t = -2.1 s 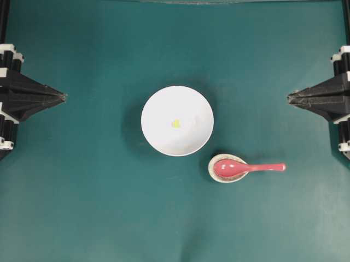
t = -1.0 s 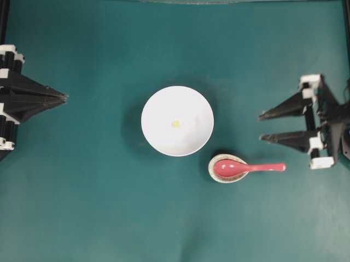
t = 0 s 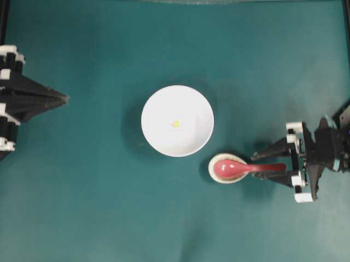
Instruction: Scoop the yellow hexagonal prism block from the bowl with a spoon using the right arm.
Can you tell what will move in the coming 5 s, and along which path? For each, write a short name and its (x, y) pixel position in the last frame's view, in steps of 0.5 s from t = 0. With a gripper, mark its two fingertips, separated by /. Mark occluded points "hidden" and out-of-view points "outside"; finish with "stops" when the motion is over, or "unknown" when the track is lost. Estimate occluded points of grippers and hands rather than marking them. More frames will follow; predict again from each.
red spoon: (245, 168) (245, 168) (245, 168) (245, 166) (241, 157) (227, 138) (216, 118) (213, 114) (206, 116) (199, 118) (184, 116)
yellow hexagonal block: (176, 124) (176, 124) (176, 124) (176, 124) (176, 124) (176, 124) (176, 124) (176, 124) (174, 124) (172, 123) (157, 118)
robot's right gripper: (259, 181)/(256, 151) (259, 182)/(256, 153) (256, 183)/(255, 154) (256, 178)/(255, 159) (255, 168)/(253, 148) (240, 145)/(239, 125) (222, 125)/(224, 106) (216, 122)/(217, 103) (214, 123)/(216, 105) (200, 126)/(203, 109) (184, 122)/(187, 105)

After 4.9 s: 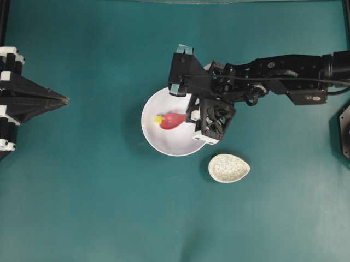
red spoon: (185, 116) (178, 113) (176, 111) (175, 110) (172, 108) (173, 109) (196, 120) (224, 145) (242, 164) (243, 167) (243, 167)
yellow hexagonal block: (158, 119) (150, 114) (147, 112) (147, 111) (142, 109) hidden hidden hidden hidden hidden hidden
robot's right gripper: (186, 123)/(189, 106) (180, 120)/(183, 102) (178, 117)/(182, 99) (177, 116)/(181, 98) (175, 115)/(178, 97) (175, 115)/(179, 97) (197, 123)/(200, 104) (245, 154)/(243, 133) (254, 174)/(251, 155) (254, 175)/(253, 157) (255, 179)/(254, 153)

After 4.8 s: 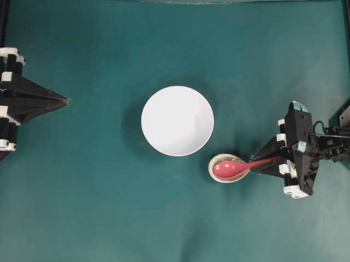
robot's right gripper: (254, 175)/(253, 156) (256, 180)/(255, 153) (240, 155)/(239, 127) (197, 127)/(199, 99) (161, 101)/(167, 74) (151, 93)/(160, 69) (144, 83)/(157, 61) (148, 88)/(161, 68) (151, 93)/(164, 74) (154, 97)/(167, 78) (139, 102)/(148, 80)

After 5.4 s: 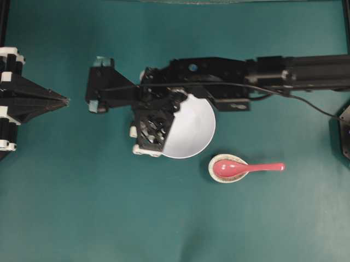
white bowl: (179, 123) (179, 123) (179, 123) (179, 123) (183, 126) (196, 130) (208, 125) (211, 122) stops
robot's right gripper: (136, 140)/(139, 113) (174, 138)/(178, 110) (204, 118)/(218, 99) (205, 115)/(222, 100) (207, 113)/(217, 104) (214, 109)/(223, 101) (231, 106)/(240, 98) (225, 107)/(242, 92) (217, 91)/(233, 70) (161, 76)/(176, 53) (150, 94)/(163, 72)

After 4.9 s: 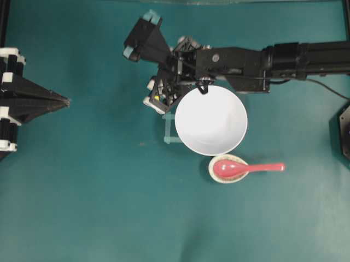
yellow hexagonal block: (156, 99) hidden hidden hidden hidden hidden hidden (216, 111) (207, 121) (203, 125) (209, 124)
robot's right gripper: (150, 90)/(163, 68) (150, 105)/(162, 83) (148, 110)/(160, 88) (148, 111)/(159, 90) (148, 107)/(157, 92) (140, 103)/(149, 86) (187, 108)/(196, 90) (213, 121)/(223, 100) (217, 124)/(227, 100) (234, 117)/(247, 96) (231, 111)/(245, 91)

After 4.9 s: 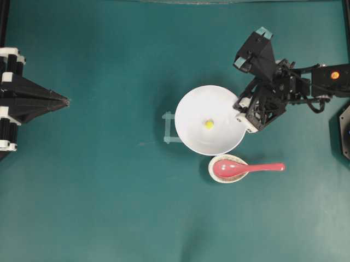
yellow hexagonal block: (209, 124) (207, 124) (207, 129) (198, 129) (188, 129) (179, 129) (178, 129) stops
white bowl: (211, 120) (211, 121) (210, 127) (199, 126) (186, 125) (177, 123) stops
robot's right gripper: (232, 111)/(246, 91) (232, 110)/(242, 95) (228, 104)/(234, 95) (206, 100)/(213, 90) (198, 98)/(206, 89) (190, 98)/(197, 89) (188, 98)/(196, 89) (187, 100)/(197, 87) (182, 101)/(196, 82) (210, 114)/(217, 91) (250, 148)/(246, 121)

